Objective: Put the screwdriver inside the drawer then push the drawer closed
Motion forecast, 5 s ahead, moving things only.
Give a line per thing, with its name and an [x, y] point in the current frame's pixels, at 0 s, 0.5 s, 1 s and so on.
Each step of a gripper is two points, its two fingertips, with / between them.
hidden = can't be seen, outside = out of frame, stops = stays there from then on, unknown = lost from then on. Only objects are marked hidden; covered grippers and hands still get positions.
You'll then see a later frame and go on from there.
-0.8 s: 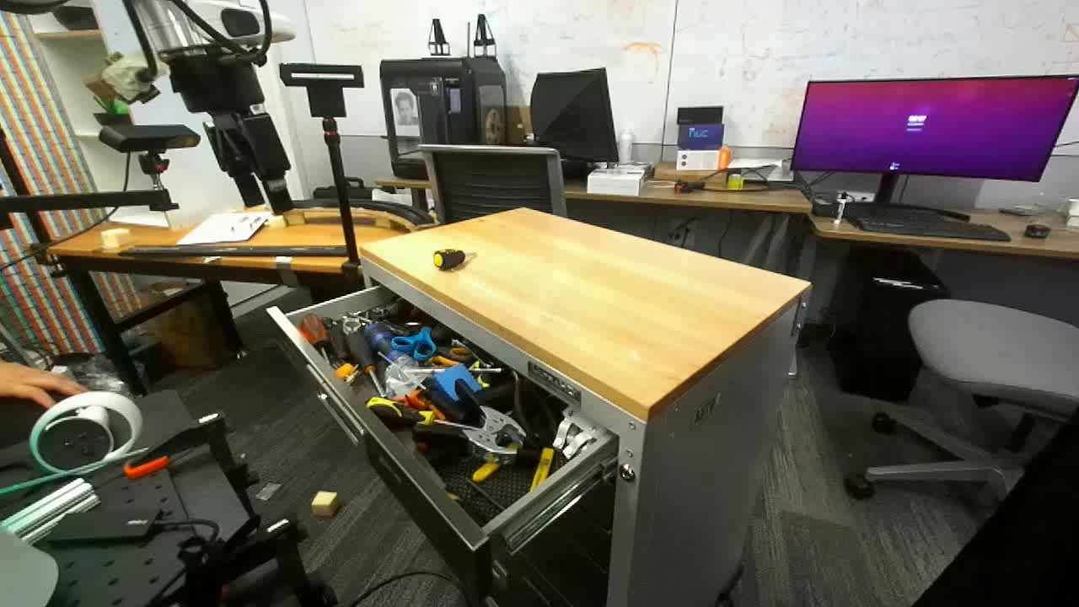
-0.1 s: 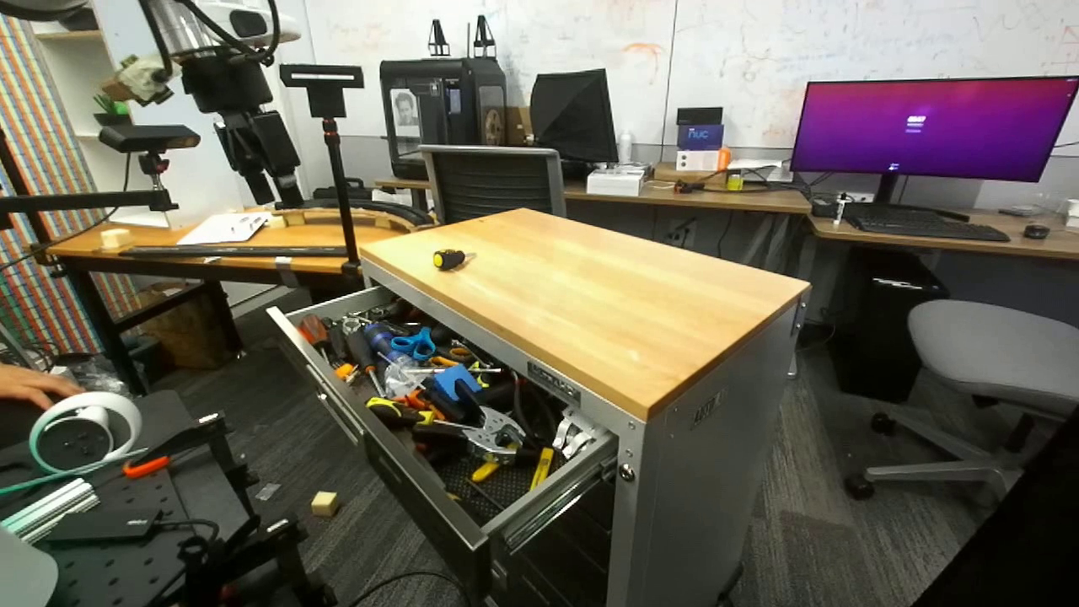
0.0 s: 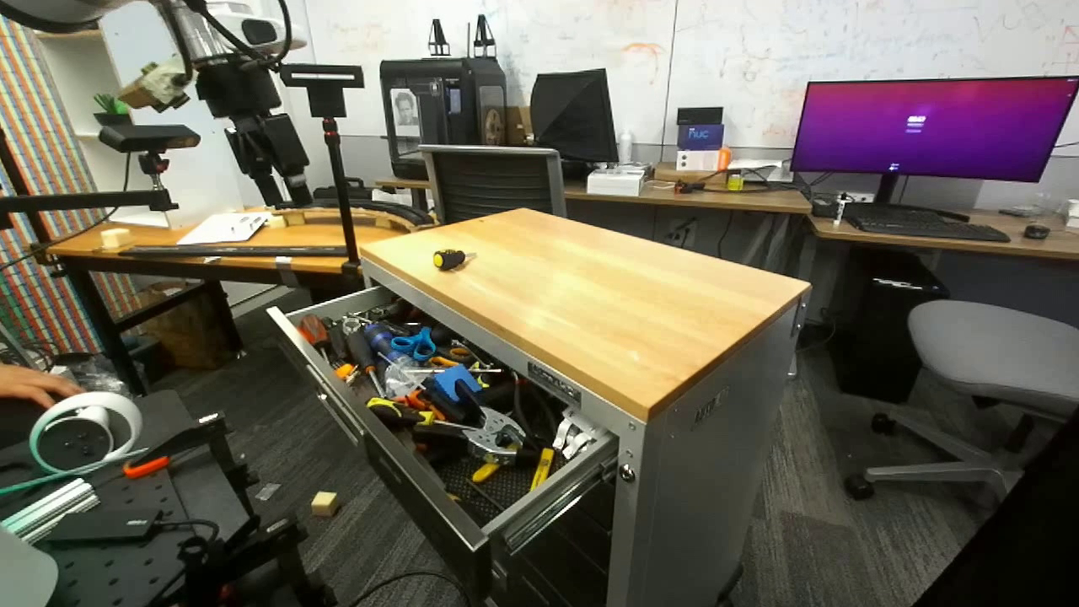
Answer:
black and yellow stubby screwdriver: [452, 258] [452, 258] [452, 258] [453, 257] [452, 256] [454, 257] [419, 271] [347, 295] [342, 342] stops
gripper: [303, 207]/[278, 206] [369, 212]/[342, 214] [445, 249]/[421, 243] [467, 241]/[445, 237] [461, 258]/[440, 254] [454, 260]/[446, 259] [423, 271]/[416, 272] [344, 299]/[339, 300] [336, 299]/[325, 303] [269, 356]/[253, 350] [250, 392]/[238, 386]

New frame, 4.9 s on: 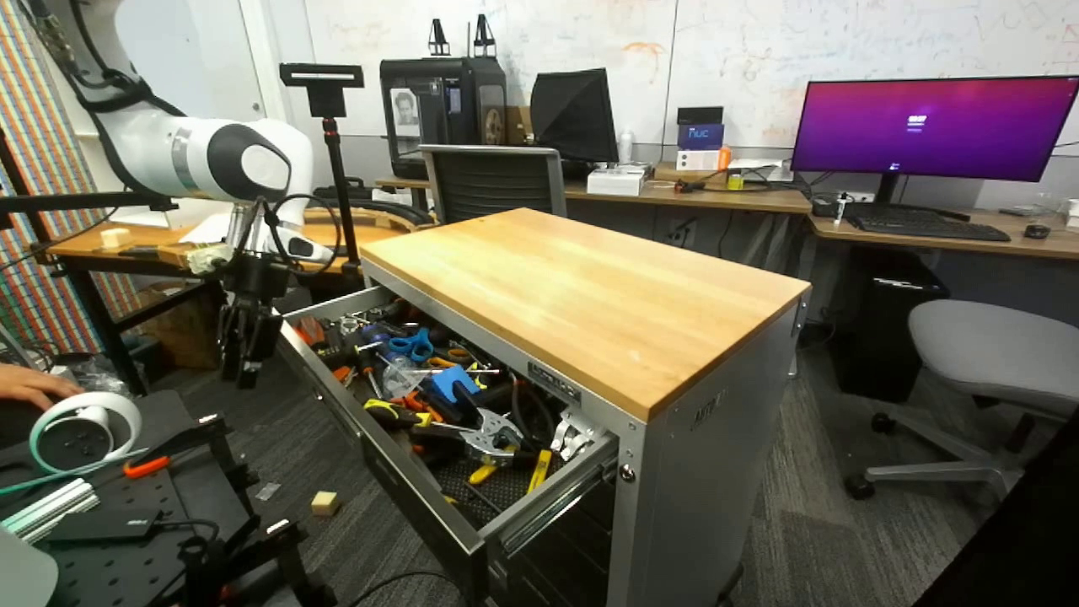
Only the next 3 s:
metal tool drawer: [437, 403] [471, 390] [506, 376] [531, 367] [536, 365] [541, 362] [545, 361]
gripper: [245, 387]/[230, 379] [300, 385]/[299, 385] [366, 350]/[365, 351] [400, 326]/[398, 326] [403, 301]/[402, 302] [398, 289]/[391, 294] [358, 232]/[330, 239]

